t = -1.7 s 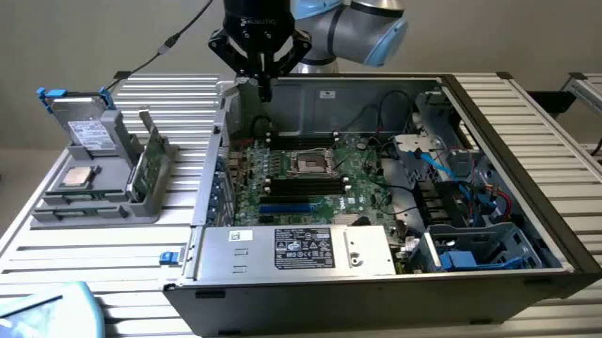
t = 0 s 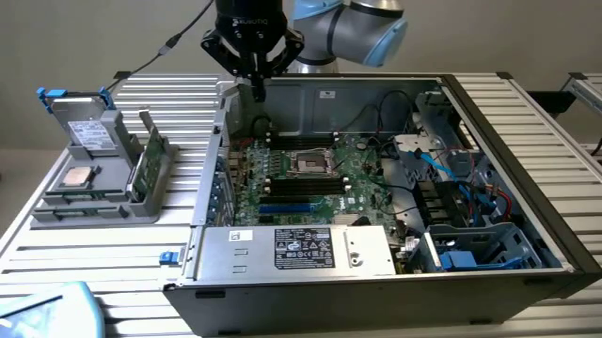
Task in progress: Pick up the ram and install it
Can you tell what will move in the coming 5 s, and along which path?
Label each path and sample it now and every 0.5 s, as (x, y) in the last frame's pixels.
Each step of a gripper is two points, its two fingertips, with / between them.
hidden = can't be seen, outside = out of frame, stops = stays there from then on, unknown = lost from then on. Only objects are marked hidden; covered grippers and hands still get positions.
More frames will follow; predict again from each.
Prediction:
gripper: (260, 97)/(260, 97) (244, 97)/(244, 97) (230, 98)/(230, 98) (221, 99)/(221, 99) (212, 101)/(212, 101) (205, 103)/(204, 103) (195, 104)/(195, 104) (181, 106)/(181, 106) (167, 107)/(167, 107) (153, 108)/(153, 108) (138, 109)/(138, 109)

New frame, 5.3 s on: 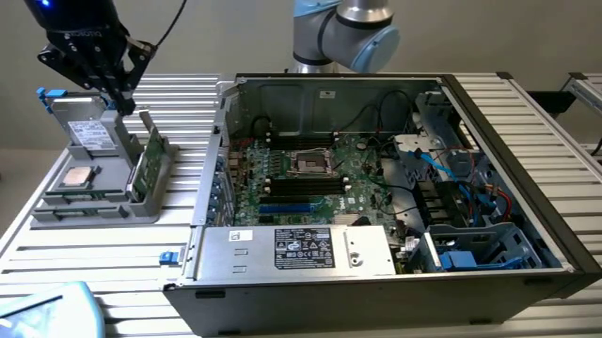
gripper: (129, 110)/(129, 110) (114, 111)/(114, 111) (98, 113)/(98, 113) (81, 114)/(81, 114) (63, 115)/(63, 115) (45, 116)/(44, 116) (42, 117)/(42, 117) stops

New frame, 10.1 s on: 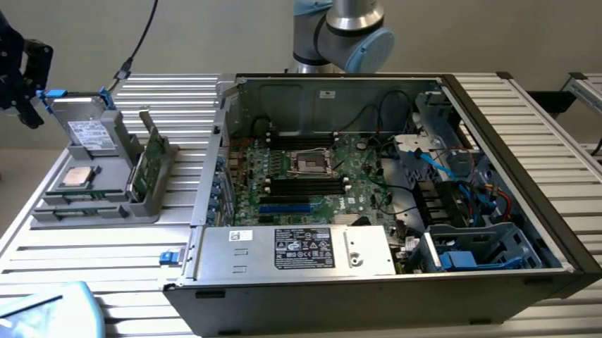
gripper: (34, 122)/(34, 122) (34, 123)/(34, 123) (34, 123)/(33, 124) (34, 124)/(33, 124) (33, 125)/(33, 125) (33, 125)/(33, 126) (33, 126)/(33, 126) (33, 126)/(33, 126) (35, 124)/(31, 129) (37, 122)/(29, 131) (39, 124)/(31, 134)

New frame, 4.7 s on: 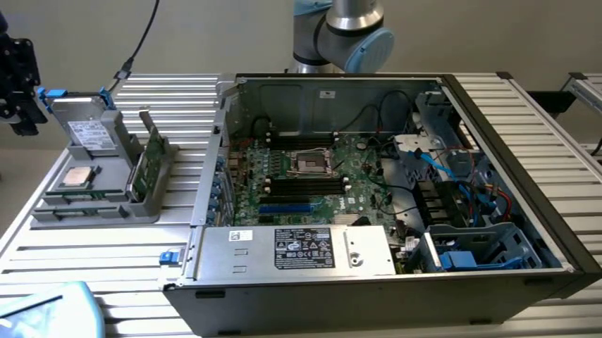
gripper: (37, 122)/(29, 132) (41, 127)/(33, 136) (44, 131)/(37, 141) (48, 136)/(41, 146) (51, 141)/(45, 151) (55, 146)/(49, 156) (57, 151)/(52, 161) (60, 157)/(54, 167) (62, 162)/(57, 172) (64, 168)/(59, 178) (66, 173)/(61, 183)

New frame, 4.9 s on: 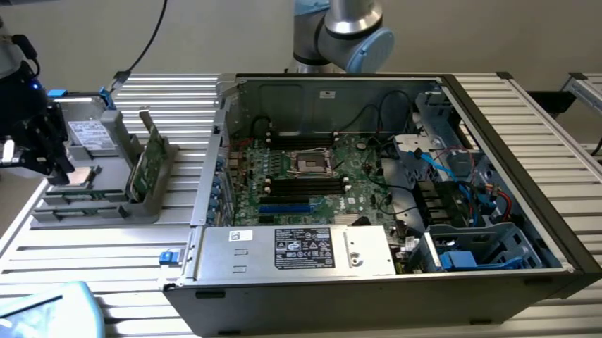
gripper: (66, 172)/(61, 182) (68, 177)/(63, 187) (70, 182)/(66, 192) (73, 186)/(68, 196) (75, 190)/(71, 200) (78, 193)/(74, 204) (80, 197)/(76, 207) (82, 200)/(78, 210) (84, 202)/(80, 213) stops

